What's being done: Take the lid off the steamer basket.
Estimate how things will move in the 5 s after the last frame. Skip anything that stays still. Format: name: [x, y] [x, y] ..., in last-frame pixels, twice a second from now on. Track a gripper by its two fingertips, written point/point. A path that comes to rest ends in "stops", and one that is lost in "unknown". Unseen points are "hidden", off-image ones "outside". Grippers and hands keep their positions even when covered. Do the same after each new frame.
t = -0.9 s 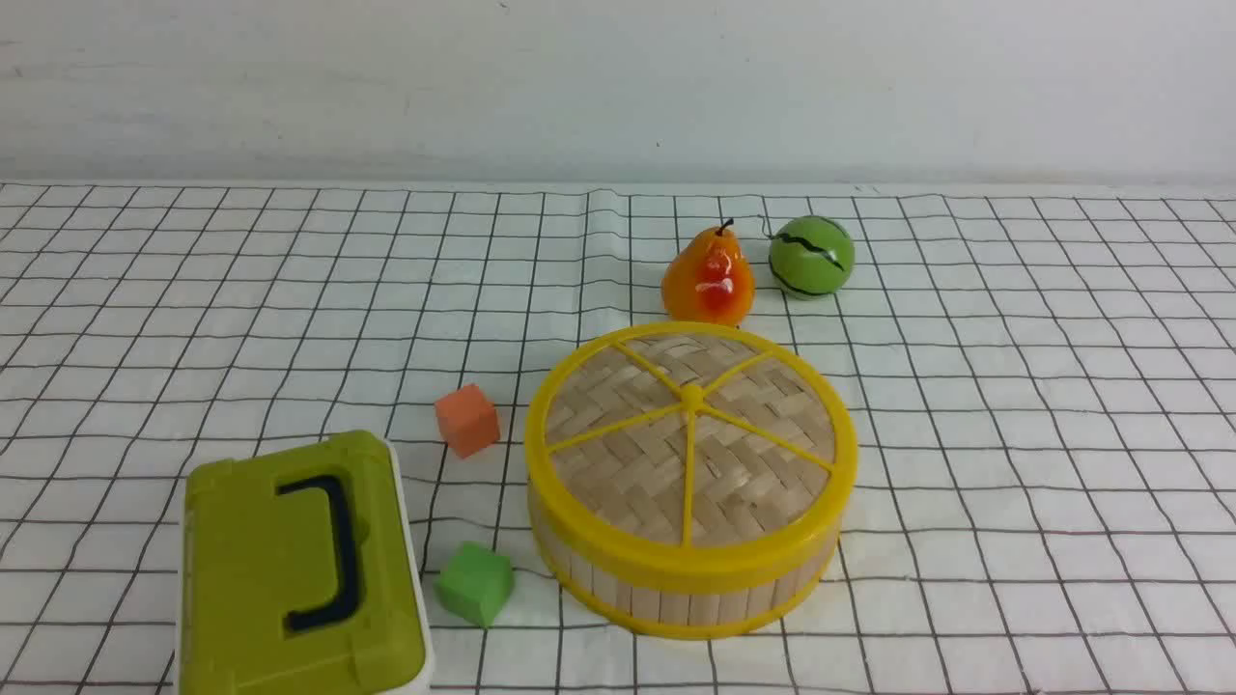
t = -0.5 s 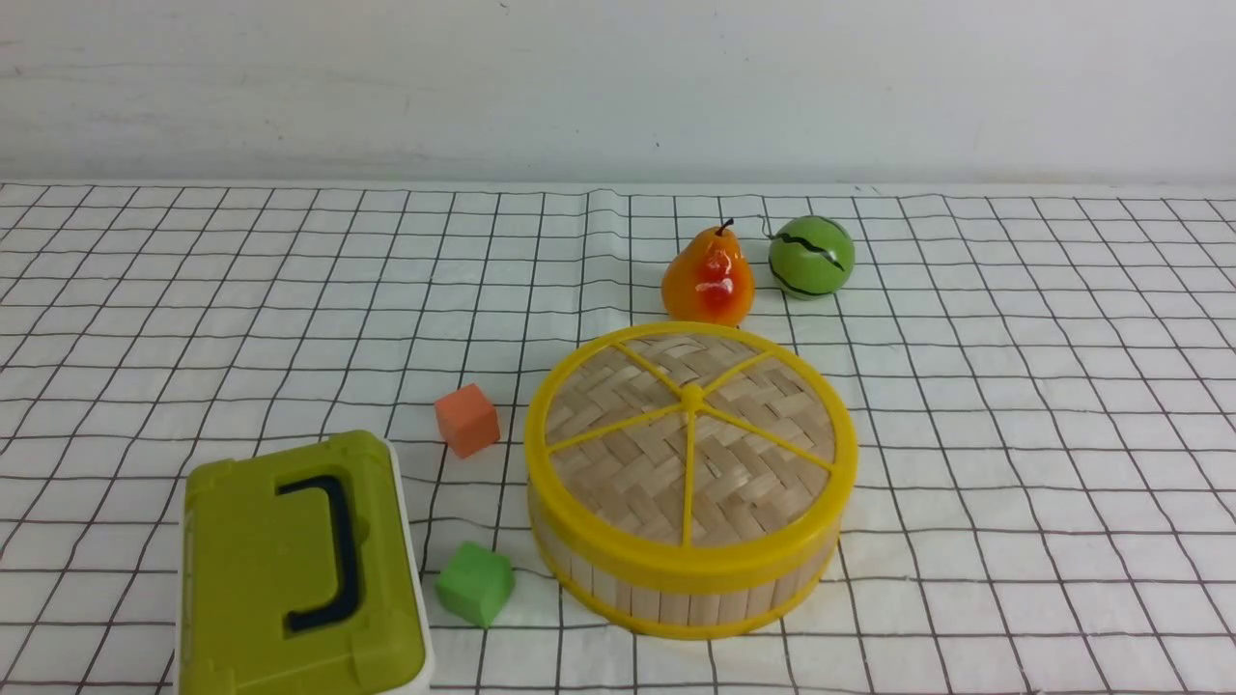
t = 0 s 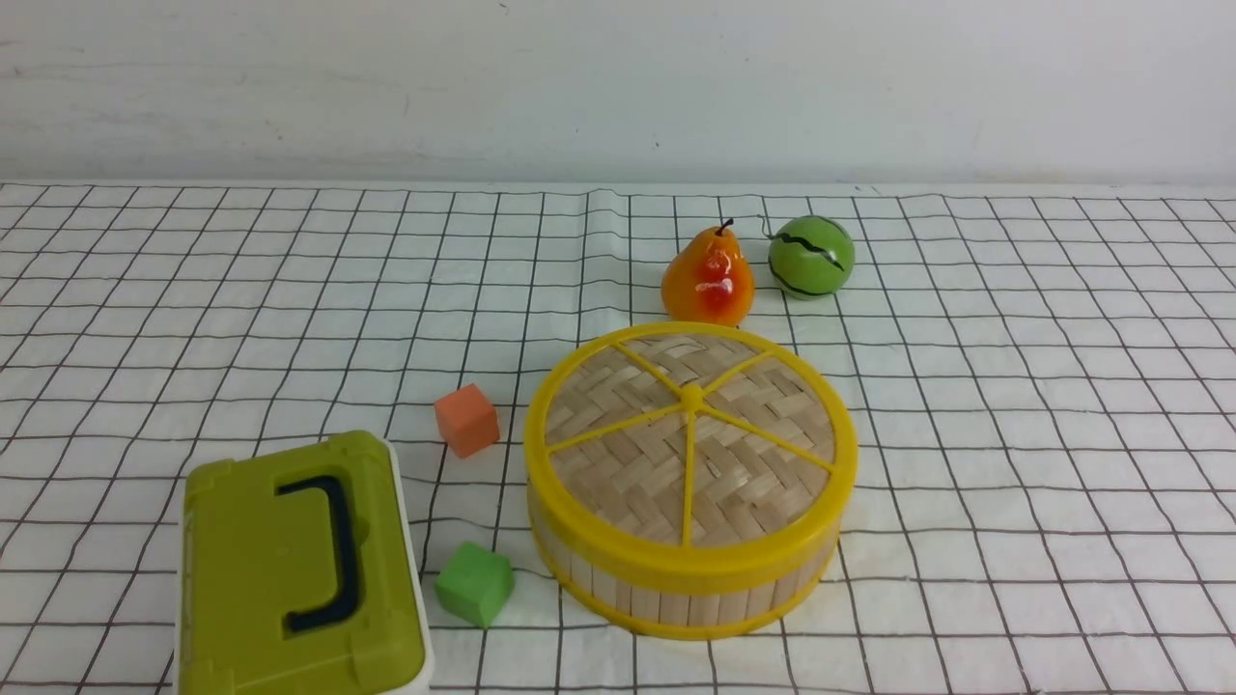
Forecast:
yellow-rimmed woven steamer lid: [691, 452] [691, 452] [691, 452] [691, 452] [691, 452] [691, 452] [691, 452] [691, 452] [731, 424] [930, 322] [1090, 447]
robot's right gripper: outside outside outside outside outside [1112, 406]/[1113, 405] [785, 364]/[803, 350] [672, 402]/[716, 370] [683, 384]/[696, 375] [954, 227]/[972, 217] [1083, 393]/[1101, 389]

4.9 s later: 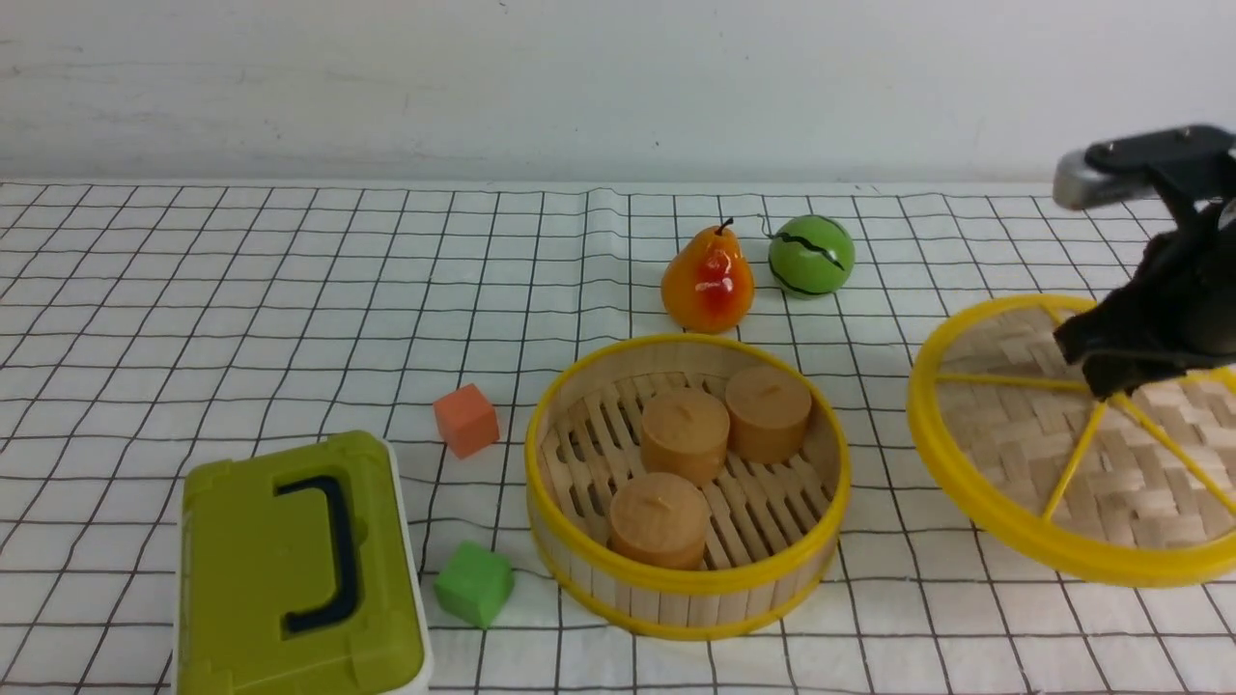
yellow-rimmed woven steamer lid: [1099, 438] [1052, 484] [1033, 502] stops
robot's right gripper: [1095, 369]/[1114, 365] [1041, 439]/[1059, 435] [1062, 362]/[1106, 355] outside outside outside outside outside stops

